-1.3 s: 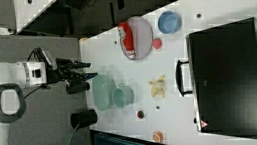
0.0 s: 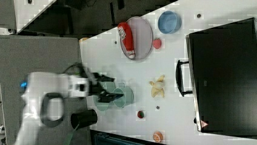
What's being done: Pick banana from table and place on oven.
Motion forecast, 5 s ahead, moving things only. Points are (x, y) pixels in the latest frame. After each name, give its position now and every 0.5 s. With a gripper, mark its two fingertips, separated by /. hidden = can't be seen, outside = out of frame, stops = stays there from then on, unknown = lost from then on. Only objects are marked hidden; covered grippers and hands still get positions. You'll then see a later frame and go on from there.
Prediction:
peeled toy banana: (158, 86) (158, 86) (158, 86) (158, 86) (154, 85) (149, 85) (142, 84) (134, 83) (126, 82) (188, 93) (218, 94)
black robot gripper: (114, 80)/(124, 95) (132, 75)/(142, 89) (143, 76)/(152, 88) (150, 78)/(159, 90) (149, 80)/(156, 90) (146, 82)/(151, 88) (139, 81)/(145, 87) (131, 79)/(137, 87) (122, 77)/(129, 86) (182, 92)/(189, 100) (202, 90)/(217, 105)

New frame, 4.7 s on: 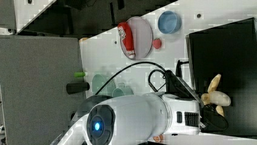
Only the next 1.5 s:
peeled toy banana: (214, 97) (218, 93) (215, 91) (212, 90)
black robot gripper: (208, 99)/(215, 106) (188, 86)/(206, 104) (133, 87)/(149, 105) (78, 88)/(92, 106)

